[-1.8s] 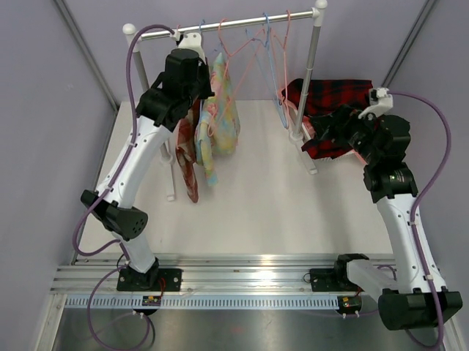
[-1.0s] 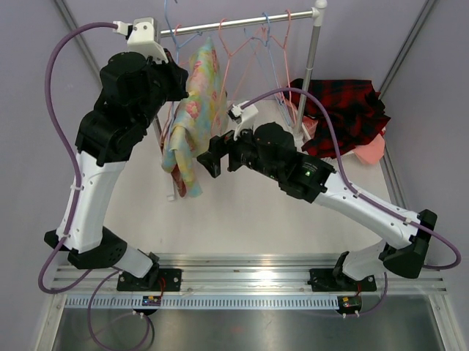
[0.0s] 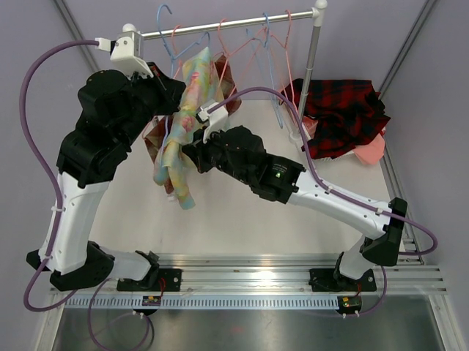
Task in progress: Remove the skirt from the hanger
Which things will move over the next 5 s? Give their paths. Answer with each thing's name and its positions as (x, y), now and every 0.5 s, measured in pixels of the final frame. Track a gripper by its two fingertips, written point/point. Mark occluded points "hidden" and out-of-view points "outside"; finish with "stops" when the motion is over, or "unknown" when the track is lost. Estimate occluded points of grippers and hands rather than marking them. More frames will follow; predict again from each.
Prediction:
pastel floral skirt: (186, 126) (194, 167) (275, 236) (338, 151) (398, 161) (406, 108) (372, 95) (346, 111) stops
red and cream plaid skirt: (187, 119) (189, 117) (190, 122) (190, 123) (192, 124) (192, 124) (193, 128) (186, 126) (177, 128) stops
blue wire hanger: (180, 82) (175, 84) (177, 82) (199, 73) (204, 73) (205, 72) (205, 73) (220, 74) (205, 75) (209, 76) (214, 77)
pink wire hanger: (182, 84) (182, 84) (183, 84) (183, 84) (185, 83) (185, 83) (183, 84) (177, 84) (169, 84) stops
robot's left gripper: (184, 83)/(184, 83) (176, 83)/(176, 83) (180, 77)/(180, 77) (204, 70)/(204, 70) (207, 73)/(207, 73) (208, 70)/(208, 70) (211, 70)/(211, 70) (198, 68)/(225, 65) (191, 79)/(219, 78) (195, 89)/(220, 94) (201, 98)/(226, 104)
robot's right gripper: (185, 148)/(185, 148) (207, 188)/(207, 188) (281, 173)/(281, 173) (379, 117)/(379, 117) (429, 73)/(429, 73) outside (421, 11)/(421, 11) (384, 22)/(383, 48) outside/(429, 4) (416, 201)/(463, 85) (230, 231)/(267, 185)

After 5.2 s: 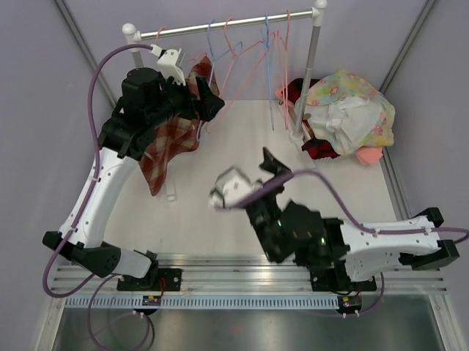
red and cream plaid skirt: (176, 126) (177, 125) (179, 125) (181, 124) (183, 109) (183, 102) (178, 112) (177, 116) (178, 118) (177, 120) (214, 123)
blue wire hanger: (215, 77) (214, 76) (212, 76) (211, 75) (212, 75) (213, 75) (213, 75) (216, 75) (216, 75) (215, 76) (236, 74)
pink wire hanger: (170, 84) (170, 84) (170, 84) (170, 84) (166, 73) (161, 68) (157, 76) (156, 80) stops
robot's left gripper: (199, 97)/(224, 102) (181, 76)/(212, 83) (154, 86)/(188, 88) (154, 89)/(181, 90) (178, 95)/(178, 95) (171, 82)/(171, 82) (163, 88)/(163, 88) (162, 92)/(162, 92) (161, 92)/(161, 92) (161, 94)/(161, 94) (155, 94)/(155, 94)
robot's right gripper: (230, 171)/(262, 148) (291, 141)/(323, 140) (279, 170)/(307, 167) (277, 177)/(305, 172) (278, 179)/(306, 174) (227, 156)/(254, 145) (164, 163)/(191, 145) (158, 167)/(185, 149) (163, 158)/(173, 152) (176, 159)/(176, 159) (288, 150)/(288, 150)

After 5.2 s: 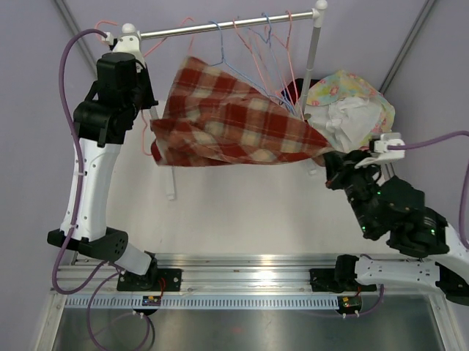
red and cream plaid skirt: (231, 123) (323, 171) (341, 134) (326, 118) stops
blue wire hanger: (245, 73) (228, 74) (220, 76) (225, 70) (223, 71) (225, 66) (225, 68) (235, 67) (242, 66) (222, 69) (238, 69)
pink wire hanger: (152, 79) (159, 83) (161, 91) (166, 90) (168, 75) (182, 55) (194, 54) (195, 61) (192, 65) (191, 66) (187, 62)
robot's left gripper: (146, 91)/(146, 91) (154, 93)/(154, 93) (160, 103)/(160, 103) (162, 102)/(162, 102) (168, 83)/(168, 83) (180, 65)/(180, 65) (193, 61)/(193, 61) (197, 81)/(202, 80) (170, 76)/(199, 74) (129, 151)/(160, 150) (127, 181)/(156, 179)
robot's right gripper: (325, 149)/(325, 149) (330, 132)/(330, 132) (387, 54)/(387, 54) (363, 29)/(363, 29) (352, 95)/(375, 105) (354, 116)/(376, 132) (345, 128)/(367, 142) (347, 128)/(369, 143) (350, 128)/(373, 141) (343, 149)/(367, 149) (344, 176)/(364, 174)

